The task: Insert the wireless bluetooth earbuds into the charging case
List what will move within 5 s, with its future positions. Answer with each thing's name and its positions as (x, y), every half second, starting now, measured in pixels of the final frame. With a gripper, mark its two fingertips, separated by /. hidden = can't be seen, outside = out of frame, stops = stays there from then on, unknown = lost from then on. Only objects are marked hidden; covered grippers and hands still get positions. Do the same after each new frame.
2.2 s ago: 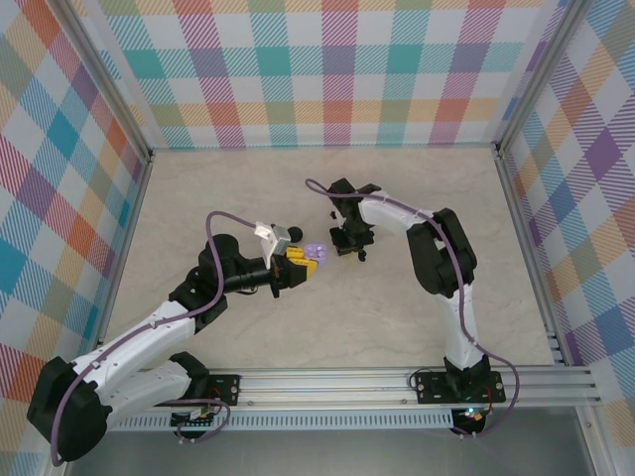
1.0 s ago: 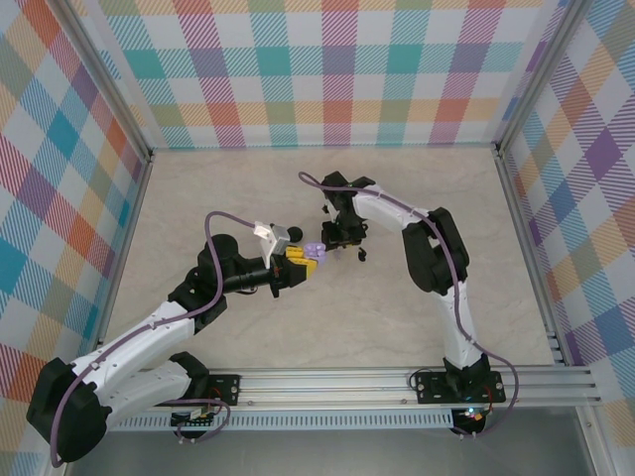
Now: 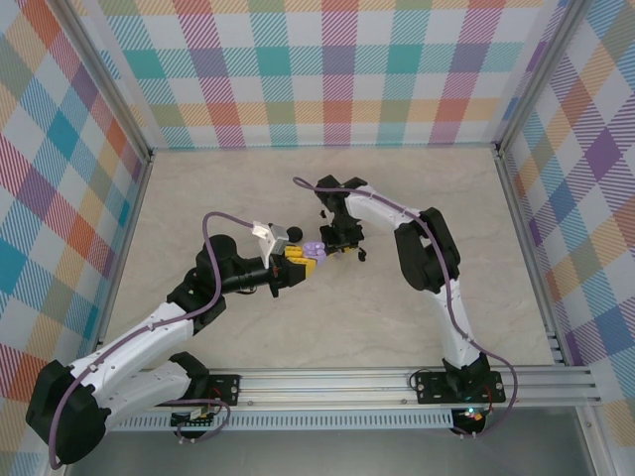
purple charging case: (314, 252) (314, 253) (314, 253) (312, 251) (312, 252) (312, 254) (318, 247) (326, 241) stops
purple earbud: (340, 256) (340, 256) (340, 256) (345, 254) (349, 246) (352, 235) (351, 220) (345, 214) (334, 223) (328, 228) (326, 229)
robot's left gripper: (312, 257)/(314, 262) (311, 258)/(314, 263) (311, 258)/(314, 263) (311, 257)/(314, 262) (309, 256)/(312, 260) (309, 257)/(313, 261) (315, 251)/(319, 254) (325, 243)/(329, 246) (328, 245)/(331, 249) (327, 242)/(330, 246) (326, 239)/(329, 243)
robot's right gripper: (332, 254)/(342, 251) (333, 254)/(342, 251) (335, 253)/(342, 251) (338, 251)/(344, 250) (350, 244)/(355, 245) (350, 230)/(355, 233) (349, 212)/(353, 214) (345, 206)/(349, 207) (331, 218)/(334, 218) (324, 220)/(328, 219) (322, 223)/(326, 222)

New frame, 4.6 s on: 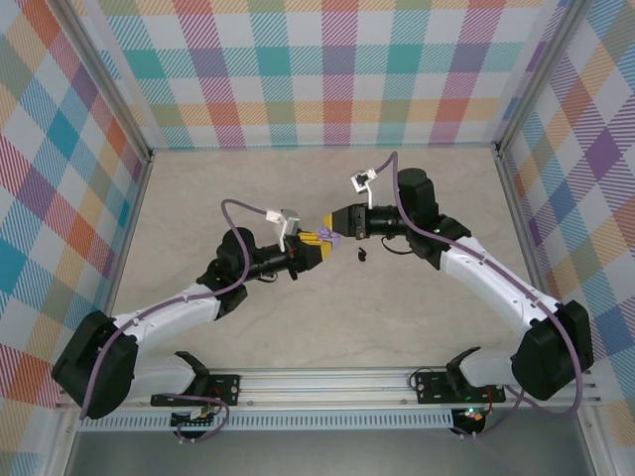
purple earbud: (326, 228) (325, 229) (324, 230) (323, 232) (324, 233) (324, 234) (323, 234) (323, 236) stops
robot's right gripper: (324, 221)/(327, 220) (322, 223)/(326, 222) (322, 224)/(326, 223) (321, 225)/(325, 224) (323, 227)/(327, 225) (323, 229)/(328, 226) (325, 232)/(330, 229) (328, 233)/(333, 229) (323, 234)/(329, 230) (317, 238)/(324, 234) (316, 239)/(323, 234)

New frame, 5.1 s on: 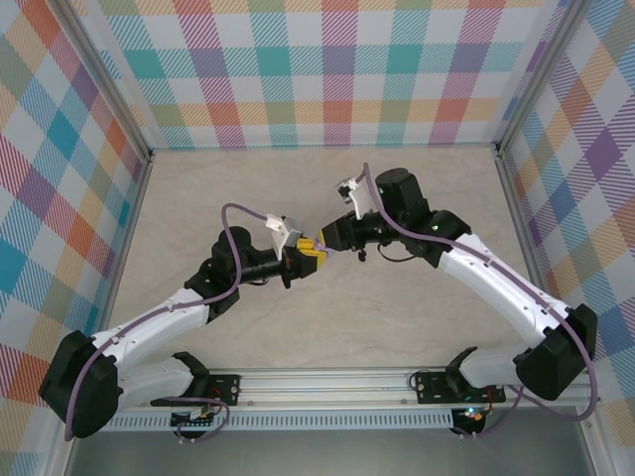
purple charging case: (324, 245) (326, 244) (328, 243) (330, 243) (332, 241) (336, 227) (337, 213) (336, 213) hidden (336, 216) (336, 216)
robot's left gripper: (322, 249)/(325, 255) (323, 249)/(325, 254) (325, 246)/(328, 252) (328, 247)/(330, 252) (329, 245)/(332, 250) (333, 229)/(337, 233) (334, 213)/(339, 214) (334, 215)/(339, 214) (333, 219)/(338, 218) (328, 217)/(342, 215) (312, 215)/(332, 216)
robot's right gripper: (319, 235)/(327, 230) (347, 217)/(354, 216) (339, 230)/(343, 229) (334, 233)/(337, 232) (338, 231)/(341, 229) (358, 229)/(364, 228) (368, 233)/(375, 232) (370, 239)/(377, 238) stops

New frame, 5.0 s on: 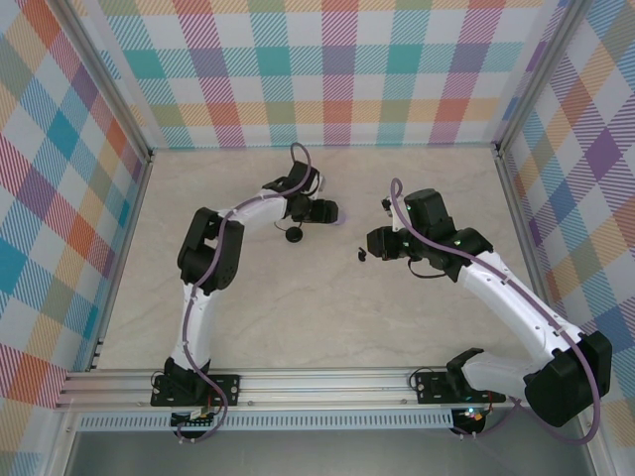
black charging case: (294, 234) (294, 234) (294, 234) (292, 238) (281, 259) (282, 267) (282, 267) (282, 267) (293, 266) stops
robot's left gripper: (312, 215)/(332, 216) (292, 209)/(315, 214) (288, 220)/(308, 225) (290, 228)/(301, 231) (278, 249)/(290, 250) (274, 252)/(291, 252) (255, 261)/(267, 259) (261, 268)/(270, 266) (275, 275)/(284, 275) (280, 275)/(290, 274) (273, 248)/(279, 247)
robot's right gripper: (367, 241)/(374, 240) (367, 243)/(375, 242) (367, 244)/(375, 243) (367, 244)/(375, 243) (364, 247)/(371, 246) (348, 259)/(356, 258) (320, 271)/(326, 270) (309, 272)/(314, 272) stops

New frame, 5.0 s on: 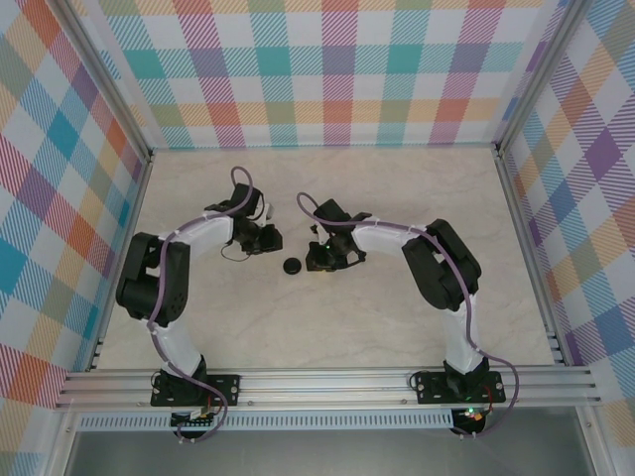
robot's left gripper: (273, 248)/(279, 247) (277, 258)/(282, 257) (276, 268)/(281, 267) (279, 271)/(284, 270) (284, 278)/(289, 277) (271, 268)/(281, 266) (274, 270)/(284, 265) (277, 270)/(286, 264) (281, 272)/(289, 267) (284, 272)/(293, 266) (288, 270)/(294, 264)
robot's right gripper: (309, 270)/(313, 270) (304, 273)/(308, 274) (304, 270)/(309, 270) (303, 266)/(308, 266) (303, 262)/(308, 262) (315, 261)/(321, 261) (309, 256)/(317, 257) (302, 262)/(310, 264) (299, 264)/(305, 265) stops

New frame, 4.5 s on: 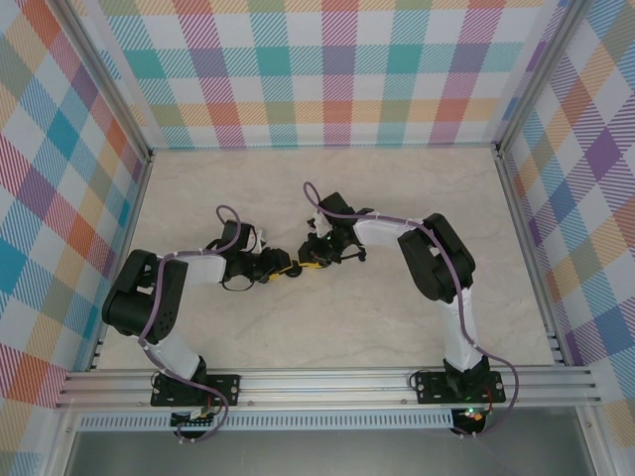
black charging case: (293, 269) (293, 265) (293, 261) (294, 258) (305, 237) (319, 238) (325, 241) stops
robot's left gripper: (284, 271)/(293, 266) (288, 270)/(294, 264) (292, 267)/(296, 264) (291, 257)/(294, 255) (302, 236)/(305, 236) (318, 235)/(320, 237) (325, 237)/(326, 240) (327, 238)/(329, 241) (327, 236)/(330, 240) (327, 236)/(330, 241) (326, 240)/(330, 246)
robot's right gripper: (299, 264)/(303, 266) (299, 264)/(303, 265) (300, 263)/(304, 265) (315, 253)/(321, 255) (330, 234)/(336, 234) (330, 238)/(337, 235) (329, 243)/(333, 240) stops

